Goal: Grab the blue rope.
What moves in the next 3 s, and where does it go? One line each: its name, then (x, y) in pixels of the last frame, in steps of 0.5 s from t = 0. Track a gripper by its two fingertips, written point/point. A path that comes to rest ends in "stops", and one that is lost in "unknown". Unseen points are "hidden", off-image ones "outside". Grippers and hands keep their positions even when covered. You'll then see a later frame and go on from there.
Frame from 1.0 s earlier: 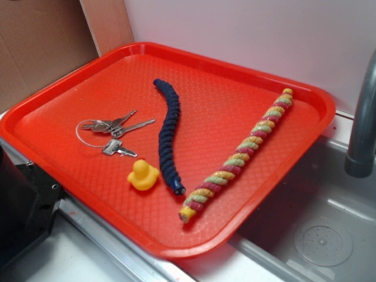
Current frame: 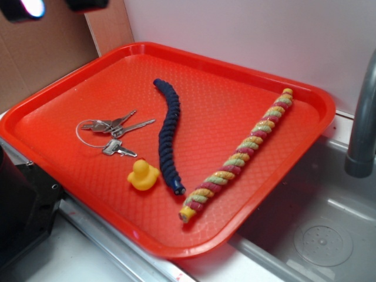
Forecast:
blue rope: (167, 133) (167, 133) (167, 133) (170, 133) (172, 133) (139, 74) (119, 39)
robot's right gripper: (41, 20)/(92, 11) (93, 58)/(145, 46) (136, 115)/(184, 103) (156, 145)/(201, 138) (163, 142)/(186, 140) (143, 86)/(160, 89) (96, 24)/(109, 29)

